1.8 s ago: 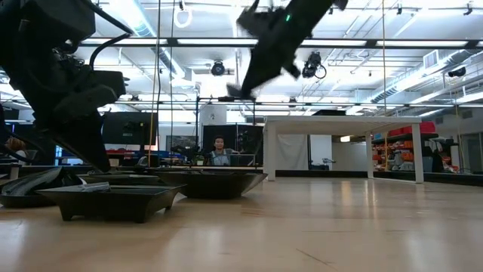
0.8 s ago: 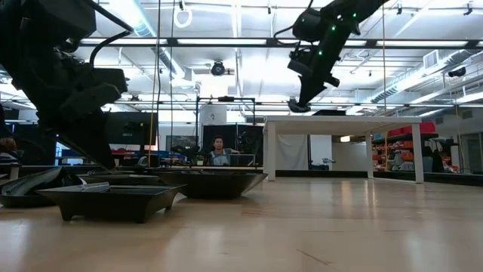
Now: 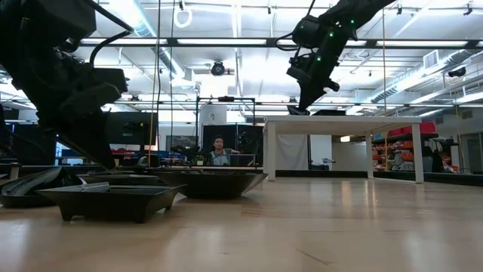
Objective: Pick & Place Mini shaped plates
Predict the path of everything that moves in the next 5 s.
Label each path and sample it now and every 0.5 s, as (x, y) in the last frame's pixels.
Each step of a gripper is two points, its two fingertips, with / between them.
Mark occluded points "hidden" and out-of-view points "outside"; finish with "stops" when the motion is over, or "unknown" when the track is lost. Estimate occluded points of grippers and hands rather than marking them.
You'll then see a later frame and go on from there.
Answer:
robot's right gripper: (300, 110)/(300, 110) (295, 108)/(299, 109) (307, 114)/(309, 114) (301, 123)/(301, 123) (299, 106)/(299, 106) (298, 112)/(298, 112) (301, 114)/(301, 114) (301, 114)/(301, 114) (300, 115)/(300, 115) (298, 117)/(298, 117) (288, 115)/(288, 115)

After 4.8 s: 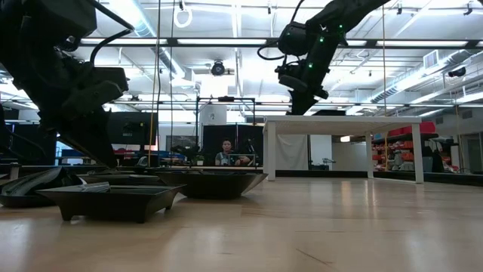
black scalloped bowl: (212, 184) (212, 184) (212, 184) (212, 184) (212, 184) (212, 184) (212, 184) (212, 184) (212, 184) (215, 182) (257, 179)
robot's left gripper: (114, 167)/(115, 167) (114, 167)/(115, 167) (114, 167)/(115, 167) (114, 167)/(115, 167) (114, 167)/(115, 167) (114, 167)/(115, 167) (114, 167)/(115, 167) (116, 166)/(117, 166) (107, 172)/(108, 172) (104, 170)/(104, 170) (105, 169)/(105, 169)
robot's right gripper: (292, 121)/(292, 121) (290, 111)/(290, 111) (287, 122)/(287, 122) (287, 119)/(287, 119) (288, 117)/(288, 117) (287, 119)/(287, 119) (288, 100)/(288, 100) (267, 63)/(267, 63) (253, 116)/(255, 120) (243, 183)/(252, 188) (271, 186)/(271, 187)

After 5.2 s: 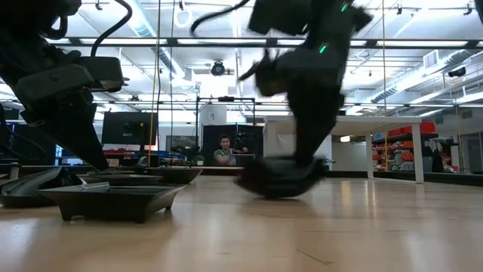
black scalloped bowl: (281, 177) (341, 179) (334, 181) (334, 181) (334, 181) (318, 51) (338, 77) (344, 91) (348, 102) (351, 114) (350, 114)
robot's left gripper: (105, 169)/(105, 169) (107, 167)/(108, 167) (107, 167)/(108, 167) (109, 166)/(110, 166) stops
robot's right gripper: (302, 165)/(302, 166) (337, 166)/(336, 165) (330, 135)/(324, 136) (332, 176)/(327, 171) (330, 179)/(330, 178) (322, 37)/(322, 37) (335, 69)/(335, 69) (340, 100)/(340, 100) (347, 108)/(346, 107) (338, 97)/(338, 95) (364, 103)/(364, 103)

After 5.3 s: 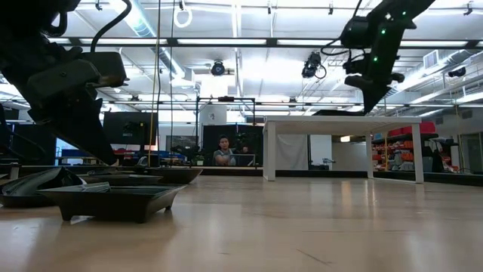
black square footed plate: (112, 202) (112, 202) (112, 202) (112, 202) (112, 202) (114, 198) (116, 193) (136, 161) (235, 57) (326, 86) (329, 99)
robot's left gripper: (113, 163)/(114, 163) (114, 163)/(114, 163) (113, 163)/(114, 163) (115, 163)/(115, 162) (116, 161)/(117, 161) (91, 168)/(91, 168) (64, 163)/(64, 162) (68, 161)/(67, 161) (89, 157)/(88, 157) (107, 155)/(108, 154) (127, 149)/(127, 149)
robot's right gripper: (366, 113)/(367, 112) (351, 111)/(351, 111) (336, 102)/(336, 102) (254, 37)/(254, 37) (168, 129)/(172, 137) (162, 158)/(168, 166) (169, 191)/(174, 196) (169, 177)/(169, 177) (265, 46)/(265, 46) (335, 84)/(335, 84) (337, 100)/(337, 100)

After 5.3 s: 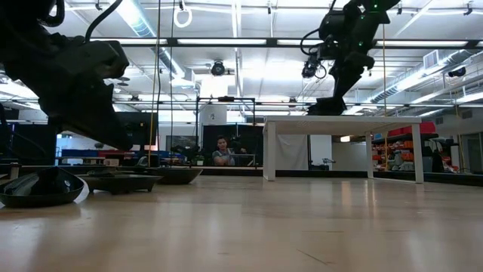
black square footed plate: (331, 107) (325, 104) (319, 102) (313, 98) (314, 101) (317, 108) (317, 108) (317, 109) (323, 108) (329, 107) (333, 107)
black shallow plate: (324, 111) (318, 112) (313, 113) (310, 112) (310, 112) (312, 113) (312, 113) (314, 113) (320, 113) (326, 113) (330, 113)
robot's right gripper: (335, 102)/(335, 102) (331, 98)/(330, 99) (321, 93)/(321, 93) (315, 88)/(314, 88) (316, 97)/(315, 97) (303, 79)/(301, 82) (316, 106)/(311, 104) (315, 111)/(312, 110) (326, 114)/(326, 113) (331, 106)/(330, 105) (333, 103)/(330, 102)

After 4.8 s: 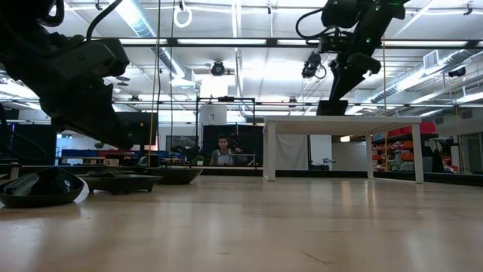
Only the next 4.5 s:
robot's left gripper: (130, 149)/(131, 148) (130, 148)/(131, 148) (130, 148)/(131, 148) (131, 148)/(131, 148) (131, 148)/(132, 147) (131, 148)/(132, 147) (131, 148)/(131, 147) (131, 148)/(131, 147) (131, 148)/(131, 147) (107, 164)/(107, 164)
robot's right gripper: (333, 103)/(331, 102) (329, 99)/(326, 98) (343, 99)/(341, 100) (345, 107)/(345, 107) (340, 105)/(340, 105) (334, 112)/(334, 112) (324, 110)/(324, 110) (326, 111)/(326, 111) (302, 95)/(302, 95) (277, 14)/(277, 14)

